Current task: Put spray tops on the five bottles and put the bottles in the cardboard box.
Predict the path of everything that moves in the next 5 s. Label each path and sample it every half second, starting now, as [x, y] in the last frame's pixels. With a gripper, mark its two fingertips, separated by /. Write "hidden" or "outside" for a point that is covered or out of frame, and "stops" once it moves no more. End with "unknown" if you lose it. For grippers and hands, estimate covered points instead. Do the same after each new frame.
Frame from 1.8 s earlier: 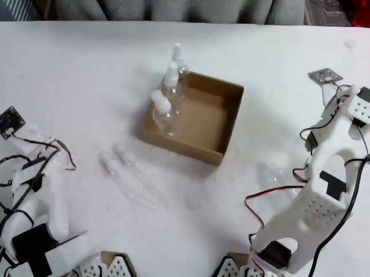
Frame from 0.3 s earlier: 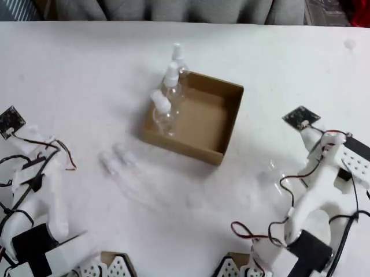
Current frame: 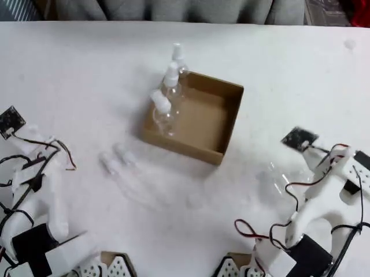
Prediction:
left gripper: [58, 148]/[47, 151] [58, 148]/[47, 151] [58, 148]/[47, 151] [58, 148]/[47, 151] [69, 144]/[54, 148] [80, 140]/[61, 145] [97, 139]/[76, 144] [109, 144]/[87, 149] [113, 147]/[94, 155] [113, 148]/[97, 156] [112, 150]/[98, 156]
right gripper: [305, 195]/[325, 182] [305, 193]/[324, 181] [303, 193]/[322, 182] [303, 192]/[321, 181] [306, 189]/[325, 180] [309, 186]/[329, 179] [310, 186]/[331, 179] [310, 186]/[331, 179] [309, 187]/[330, 180] [283, 185]/[305, 177] [241, 183]/[263, 172]

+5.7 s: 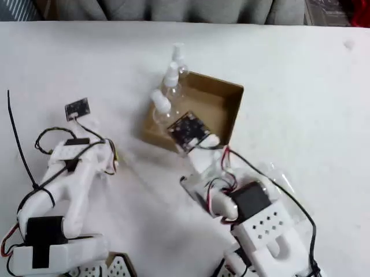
clear plastic bottle: [194, 167] [185, 166] [182, 164] [178, 166] [175, 167] stops
white spray top with tube: [114, 174] [114, 174] [114, 174] hidden [65, 111] [72, 73] [105, 81] [132, 93] [133, 100] [131, 84] [139, 88]
left gripper: [110, 151]/[100, 155] [110, 151]/[100, 155] [110, 151]/[100, 155] [94, 133]/[83, 137] [68, 88]/[53, 97] [77, 41]/[53, 50] [112, 54]/[90, 57] [142, 69]/[120, 69] [143, 77]/[122, 77] [136, 58]/[113, 62] [143, 62]/[122, 65]
right gripper: [182, 179]/[205, 165] [171, 164]/[196, 154] [166, 156]/[194, 148] [159, 162]/[187, 150] [154, 166]/[182, 150] [155, 167]/[183, 151] [155, 171]/[181, 152] stops

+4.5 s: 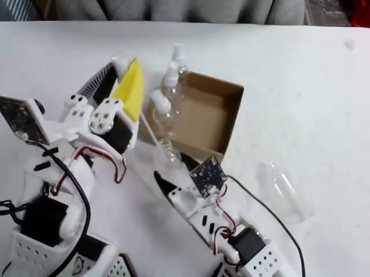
white spray top with tube: [131, 84] [139, 88] [131, 85] [129, 86] [134, 89] [131, 84] [137, 93] [149, 111] [162, 130] [166, 138] [168, 141]
left gripper: [136, 58]/[113, 62] [143, 62]/[122, 65] [133, 57]/[113, 61] [131, 58]/[111, 63] [136, 62]/[116, 66] [132, 56]/[112, 60] [138, 65]/[119, 69] [152, 88]/[134, 90] [168, 113]/[149, 114] [181, 121]/[155, 117] [174, 124]/[144, 118]

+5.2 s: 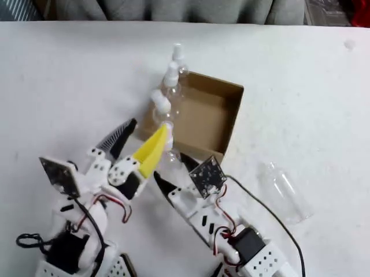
clear plastic bottle: [175, 168] [181, 158] [188, 149] [193, 142] [192, 146] [191, 150] [193, 150] [204, 135] [216, 121] [213, 116] [211, 112]
white spray top with tube: [169, 141] [187, 131] [205, 121] [219, 115] [218, 124] [217, 133] [219, 139] [233, 131] [247, 122] [241, 115] [235, 108]
left gripper: [166, 124]/[135, 119] [176, 145]/[155, 141] [185, 166]/[175, 163] [193, 183]/[190, 180] [190, 181]/[187, 178] [188, 179]/[185, 175] [183, 176]/[180, 172] [170, 171]/[166, 167] [157, 165]/[152, 163] [150, 168]/[145, 166] [143, 172]/[137, 169]
right gripper: [155, 171]/[181, 152] [166, 157]/[191, 145] [177, 142]/[202, 137] [186, 132]/[210, 131] [184, 138]/[208, 137] [183, 144]/[207, 142] [184, 146]/[209, 143] [196, 131]/[222, 131] [208, 115]/[236, 118] [204, 112]/[234, 113] [201, 108]/[232, 108]

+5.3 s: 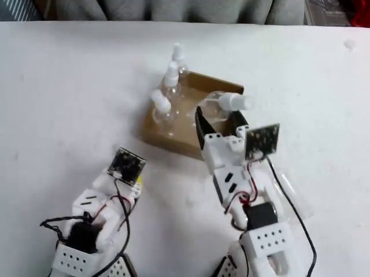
clear plastic bottle: [210, 109] [220, 99] [221, 100] [222, 96] [221, 96] stops
white spray top with tube: [231, 103] [237, 83] [236, 78] [234, 73] [231, 72] [228, 72] [228, 72] [228, 74] [228, 74] [227, 73] [226, 71]
right gripper: [198, 106]/[231, 104] [210, 92]/[238, 91] [210, 92]/[237, 92] [212, 90]/[237, 90] [210, 89]/[235, 87] [207, 89]/[232, 86] stops

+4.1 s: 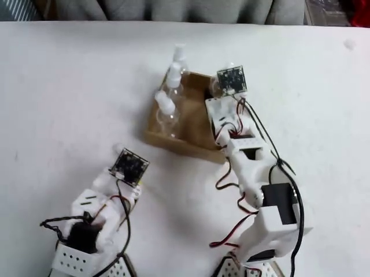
right gripper: [207, 91]/[233, 89] [206, 90]/[232, 88] [205, 89]/[232, 87] [204, 89]/[232, 87] [204, 91]/[233, 88] [206, 97]/[235, 94] [205, 98]/[235, 94] [206, 97]/[236, 93] [217, 110]/[246, 108] [234, 134]/[261, 133] [250, 158]/[277, 158]

